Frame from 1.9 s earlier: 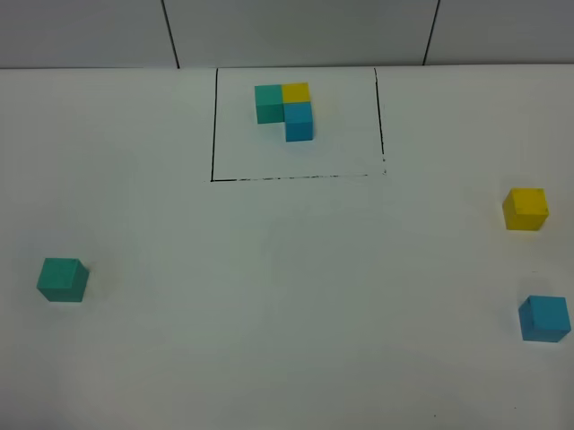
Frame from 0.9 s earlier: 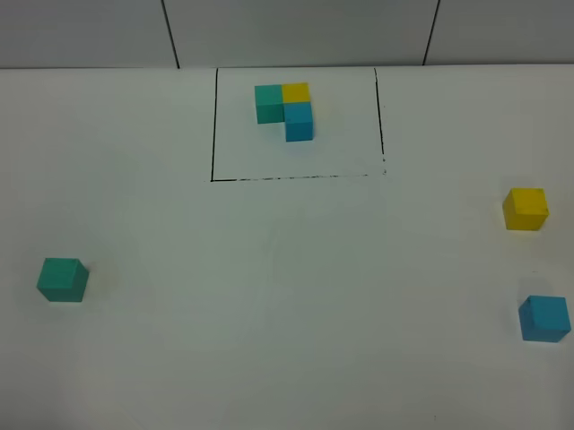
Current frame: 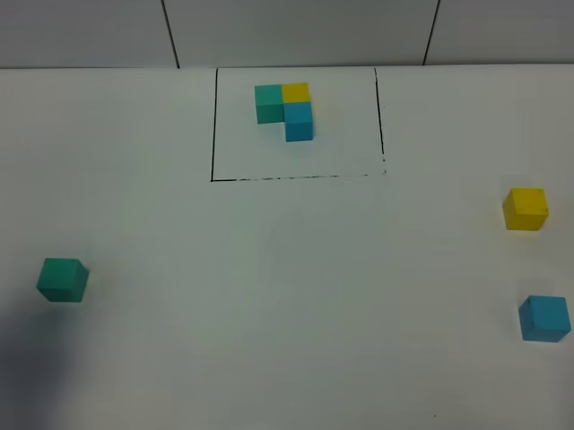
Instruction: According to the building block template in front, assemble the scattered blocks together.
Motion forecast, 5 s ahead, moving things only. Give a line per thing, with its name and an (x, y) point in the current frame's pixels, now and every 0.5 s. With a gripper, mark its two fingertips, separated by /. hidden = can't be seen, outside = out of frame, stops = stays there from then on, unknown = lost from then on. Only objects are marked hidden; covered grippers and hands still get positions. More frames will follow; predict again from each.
green cube: (63, 279) (63, 279) (63, 279) (66, 277) (84, 263) (102, 249) (200, 198) (256, 196) (282, 199) (288, 201) (288, 202)
left gripper: outside outside outside (83, 280)/(21, 277) (97, 273)/(57, 259) (111, 266)/(92, 241) (198, 223)/(196, 193) (247, 223)/(252, 189) (270, 227)/(276, 191) (274, 230)/(281, 192) (274, 230)/(281, 192)

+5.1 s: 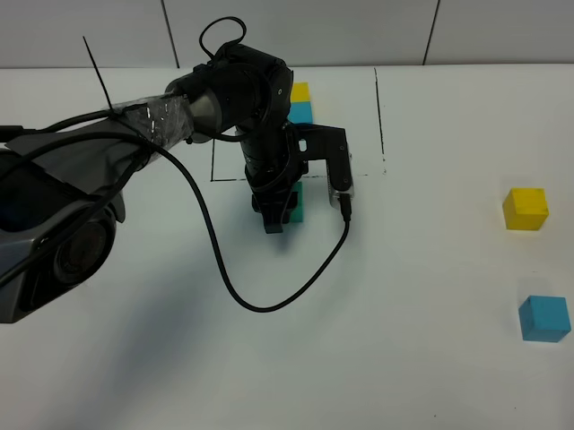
left gripper: (274, 230)/(282, 192) (272, 207)/(276, 165) (216, 156)/(200, 128) (97, 153)/(77, 131) (11, 179)/(0, 161) outside outside outside outside outside outside

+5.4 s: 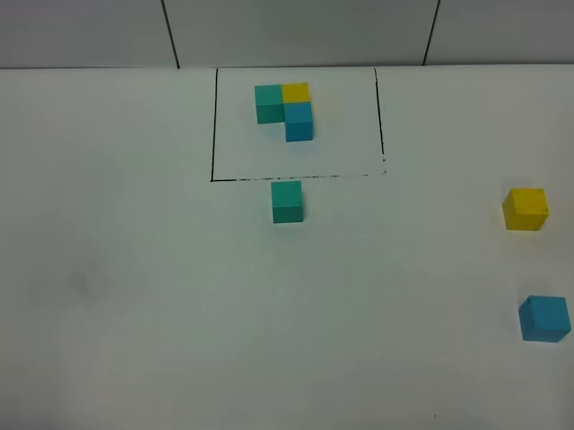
yellow cube: (526, 209) (526, 209) (526, 209) (526, 209) (526, 209) (526, 209) (526, 209) (526, 209) (526, 209) (526, 209) (501, 205)
right gripper: outside outside outside outside (520, 211)/(572, 205) (507, 211)/(570, 206) (490, 210)/(565, 206) (494, 213)/(563, 212) (502, 212)/(554, 212) (506, 221)/(548, 221) (489, 228)/(519, 217)

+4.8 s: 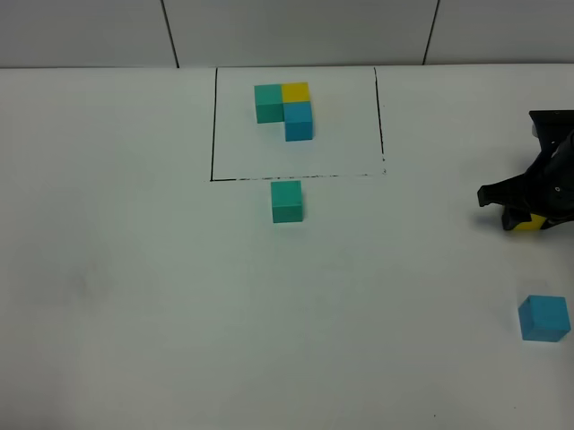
yellow cube: (526, 209) (440, 189) (371, 189) (344, 194) (328, 197) (329, 200) (323, 200) (317, 200) stops
right gripper: (509, 227)/(545, 226) (443, 222)/(457, 195) (392, 221)/(386, 185) (367, 222)/(358, 186) (349, 223)/(342, 188) (347, 227)/(341, 191) (342, 227)/(337, 191) (334, 228)/(331, 191) (334, 228)/(330, 191) (335, 228)/(331, 190) (341, 225)/(337, 187)

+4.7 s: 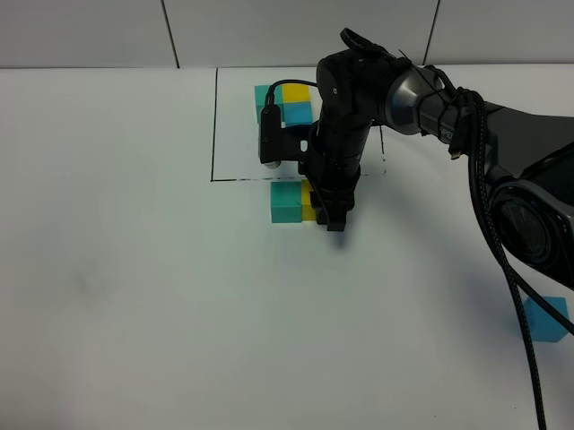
blue cube: (544, 319) (544, 319) (544, 319) (544, 319) (544, 319) (544, 319) (544, 319) (544, 319) (542, 329) (501, 340) (426, 318)
right gripper: (335, 228)/(331, 190) (345, 223)/(341, 185) (354, 217)/(351, 181) (404, 214)/(420, 182) (482, 260)/(549, 248) (517, 299)/(572, 295) (517, 313)/(572, 309) (516, 327)/(572, 324) (519, 338)/(569, 339) (482, 352)/(530, 352) (409, 331)/(454, 330)

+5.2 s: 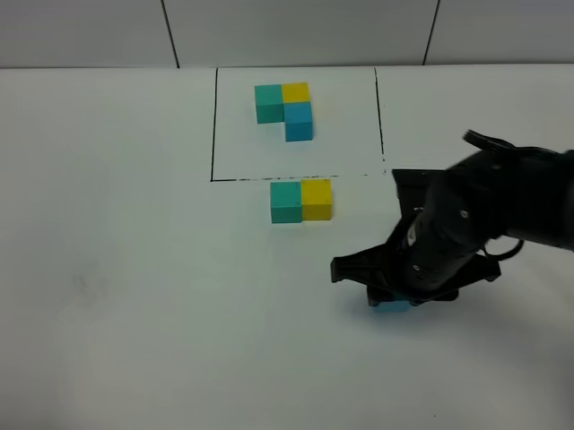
blue cube: (391, 290) (348, 256) (330, 245) (326, 235) (321, 230) (318, 227) stops
right gripper: (374, 302)/(414, 301) (329, 267)/(369, 261) (312, 257)/(350, 252) (307, 249)/(345, 245) (303, 243)/(340, 241) (300, 241)/(337, 239) (298, 240)/(335, 238) (298, 239)/(335, 237) (298, 240)/(335, 237) (299, 240)/(335, 237) (299, 245)/(341, 241)

